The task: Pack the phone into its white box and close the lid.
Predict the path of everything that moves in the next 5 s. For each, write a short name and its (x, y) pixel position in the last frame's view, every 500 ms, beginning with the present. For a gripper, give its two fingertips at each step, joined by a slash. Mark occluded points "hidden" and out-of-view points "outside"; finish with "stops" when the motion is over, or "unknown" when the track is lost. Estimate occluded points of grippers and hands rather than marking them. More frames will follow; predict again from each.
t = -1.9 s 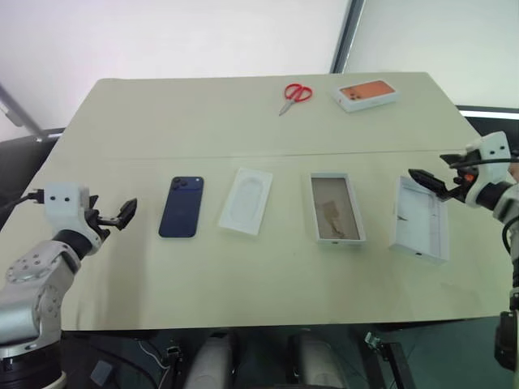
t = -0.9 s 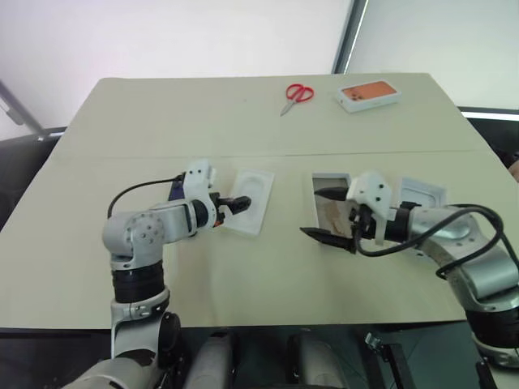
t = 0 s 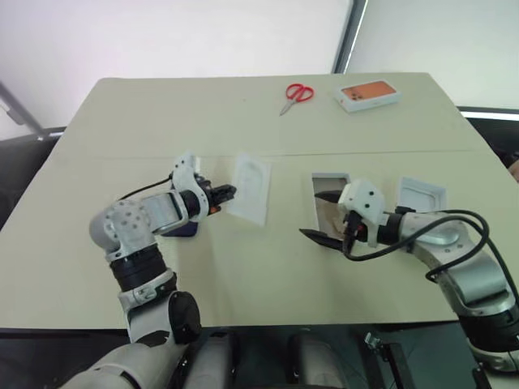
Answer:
white insert tray: (249, 190) (264, 178) (276, 177) (282, 174) (279, 173) (277, 172) (274, 177) (275, 194) (277, 190) (278, 182) (279, 183)
white box base with brown interior: (337, 209) (341, 210) (343, 210) (342, 210) (344, 211) (345, 211) (342, 210) (342, 210) (316, 215) (288, 219) (289, 216)
white box lid with blue phone picture: (422, 220) (425, 221) (427, 222) (428, 223) (430, 224) (431, 224) (427, 222) stops
left gripper: (235, 189)/(233, 194) (249, 180)/(247, 184) (261, 178)/(259, 182) (268, 177)/(267, 180) (265, 176)/(264, 180) (262, 176)/(260, 179) (259, 180)/(258, 184) (259, 195)/(258, 199) (261, 193)/(259, 196) (262, 186)/(261, 189) (263, 186)/(261, 190)
right gripper: (298, 229)/(314, 194) (315, 236)/(326, 206) (325, 243)/(331, 219) (330, 243)/(331, 235) (319, 243)/(321, 237) (308, 242)/(311, 239) (318, 244)/(323, 224) (326, 248)/(331, 232) (307, 253)/(310, 244) (282, 256)/(284, 252) (283, 264)/(285, 235)

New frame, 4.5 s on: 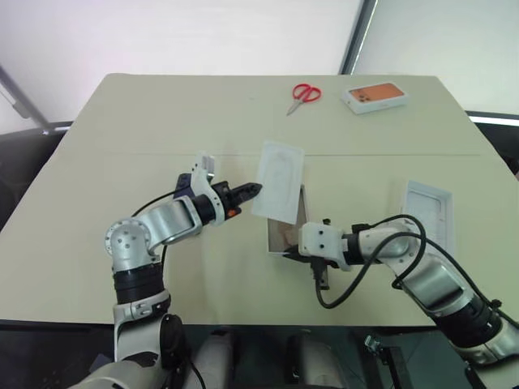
white insert tray: (278, 182) (279, 184) (286, 202) (288, 209) (287, 213) stops
left gripper: (262, 186)/(260, 189) (263, 187)/(262, 191) (272, 202)/(269, 206) (275, 210)/(273, 213) (264, 204)/(254, 210) (231, 220)/(207, 204) (231, 235)/(207, 213) (202, 201)/(173, 194) (177, 198)/(163, 205) (186, 204)/(169, 211) (190, 202)/(174, 211)
right gripper: (282, 255)/(284, 250) (284, 263)/(286, 234) (305, 251)/(308, 220) (309, 248)/(312, 218) (306, 229)/(312, 202) (287, 204)/(289, 198) (278, 197)/(280, 194) (274, 182)/(276, 180) (215, 213)/(216, 210) (198, 220)/(199, 216) (202, 218)/(203, 214)

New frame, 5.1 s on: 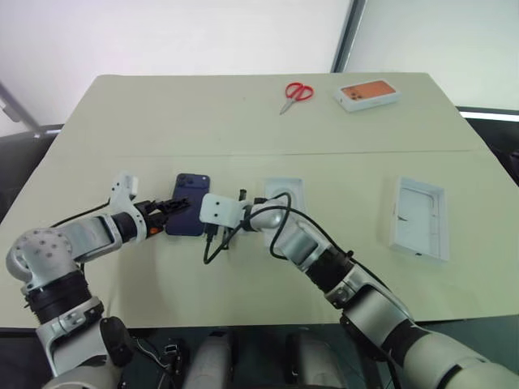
dark blue phone: (188, 204) (187, 203) (188, 200) (211, 180) (274, 184) (294, 200) (292, 207) (289, 211) (290, 211) (285, 211) (284, 211)
left gripper: (191, 202)/(174, 211) (196, 203)/(178, 212) (189, 205)/(181, 211) (207, 189)/(204, 194) (269, 193)/(266, 198) (292, 205)/(288, 210) (289, 212)/(285, 217) (288, 201)/(269, 211) (229, 210)/(226, 213) (240, 209)/(238, 211) (226, 226)/(225, 228)
right gripper: (203, 217)/(204, 214) (203, 217)/(204, 214) (211, 210)/(212, 206) (239, 200)/(241, 198) (298, 206)/(299, 204) (330, 215)/(331, 212) (326, 218)/(327, 216) (326, 217)/(327, 215) (320, 208)/(321, 206) (300, 198)/(301, 195) (265, 205)/(266, 202)

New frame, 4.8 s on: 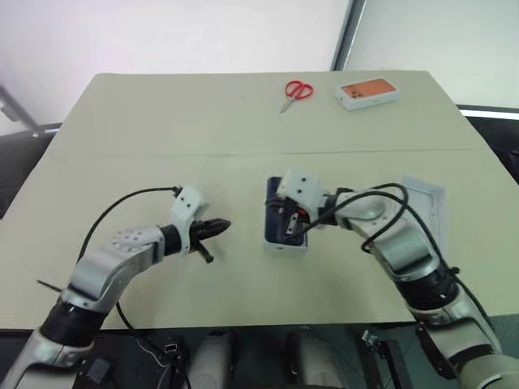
dark blue phone: (285, 211) (284, 211) (284, 211) (286, 211) (288, 211) (285, 211) (288, 211) (318, 220) (335, 224) stops
white box base with brown interior: (285, 214) (284, 213) (284, 213) (286, 213) (288, 214) (285, 213) (288, 213) (318, 221) (335, 226) stops
left gripper: (230, 222)/(230, 224) (219, 232)/(218, 234) (221, 232)/(220, 235) (221, 233)/(221, 236) (224, 222)/(223, 225) (252, 215)/(251, 218) (266, 215)/(265, 217) (294, 222)/(293, 224) (312, 229)/(311, 232) (313, 230)/(312, 232) (307, 224)/(307, 227)
right gripper: (265, 203)/(266, 201) (264, 207)/(266, 204) (263, 207)/(265, 205) (269, 209)/(270, 207) (266, 202)/(268, 200) (319, 211)/(320, 208) (316, 214)/(318, 212) (340, 223)/(342, 221) (358, 224)/(359, 222) (360, 225)/(362, 218) (372, 221)/(382, 203)

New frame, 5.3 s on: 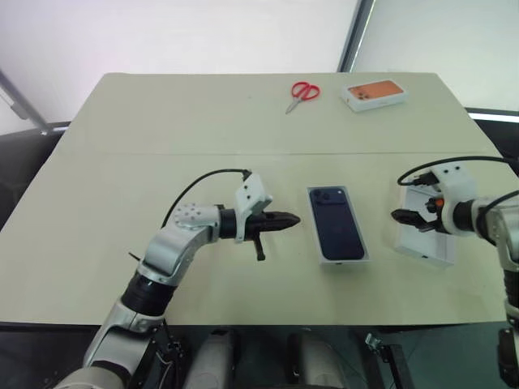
white box lid with blue phone picture: (427, 222) (423, 215) (381, 185) (285, 186) (301, 197) (317, 208) (324, 212) (327, 212) (331, 212) (335, 216) (337, 219)
left gripper: (300, 218)/(299, 220) (297, 218)/(296, 221) (280, 206)/(279, 209) (246, 192)/(246, 194) (275, 194)/(274, 196) (303, 196)/(302, 198) (291, 201)/(290, 203) (283, 216)/(282, 218) (304, 222)/(303, 224) (311, 226)/(311, 229) (314, 230)/(313, 233)
right gripper: (391, 214)/(412, 183) (387, 211)/(398, 209) (364, 184)/(368, 179) (286, 182)/(291, 180) (308, 179)/(324, 175) (331, 175)/(357, 169) (350, 186)/(369, 177) (357, 200)/(360, 197) (354, 209)/(356, 207) (359, 214)/(361, 212) (361, 216)/(363, 213)

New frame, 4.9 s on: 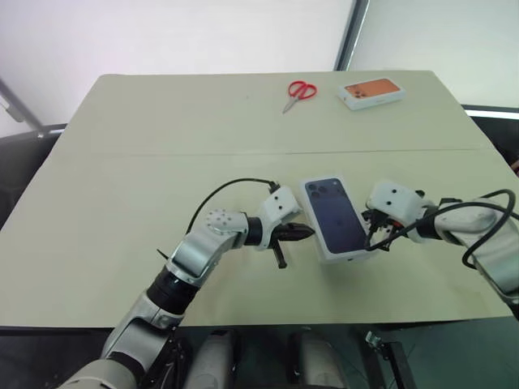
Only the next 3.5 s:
left gripper: (315, 231)/(314, 233) (313, 228)/(312, 231) (311, 226)/(310, 229) (311, 208)/(310, 210) (315, 186)/(315, 189) (288, 183)/(288, 186) (256, 173)/(255, 176) (222, 167)/(221, 169)
right gripper: (361, 215)/(362, 212) (362, 219)/(364, 216) (362, 220)/(364, 218) (367, 226)/(368, 224) (365, 244)/(366, 241) (370, 223)/(371, 220) (377, 199)/(378, 196) (383, 176)/(384, 173)

